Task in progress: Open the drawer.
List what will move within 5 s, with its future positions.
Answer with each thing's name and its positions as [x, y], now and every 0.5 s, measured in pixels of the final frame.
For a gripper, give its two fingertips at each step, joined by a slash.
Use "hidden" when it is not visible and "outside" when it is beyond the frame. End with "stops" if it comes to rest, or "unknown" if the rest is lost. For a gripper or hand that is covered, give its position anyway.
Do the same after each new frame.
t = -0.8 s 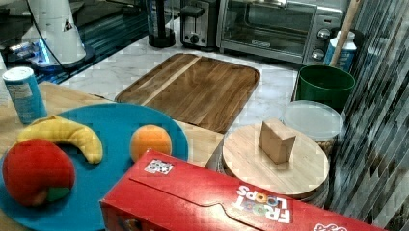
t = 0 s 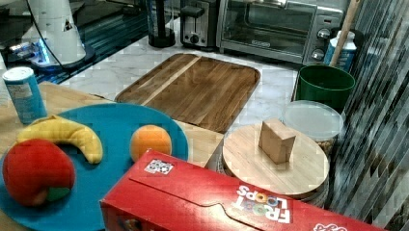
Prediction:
robot gripper: outside [194, 21]/[213, 10] [180, 45]/[202, 33] [168, 67]/[191, 54] [158, 83]/[181, 69] [148, 98]/[172, 84] [141, 111]/[166, 97] [135, 123]/[161, 108] [135, 128]/[162, 114] [145, 123]/[173, 109] [154, 118]/[183, 104]

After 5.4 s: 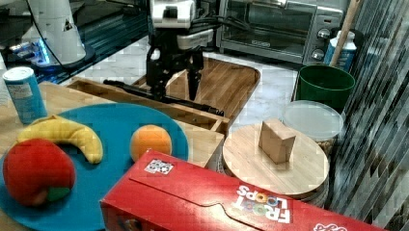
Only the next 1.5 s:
wooden drawer with black handle: [130, 126] [155, 108] [159, 104] [162, 101]
robot gripper: [162, 114]/[192, 100] [185, 95]/[210, 83] [189, 90]/[212, 78] [192, 86]/[213, 75]

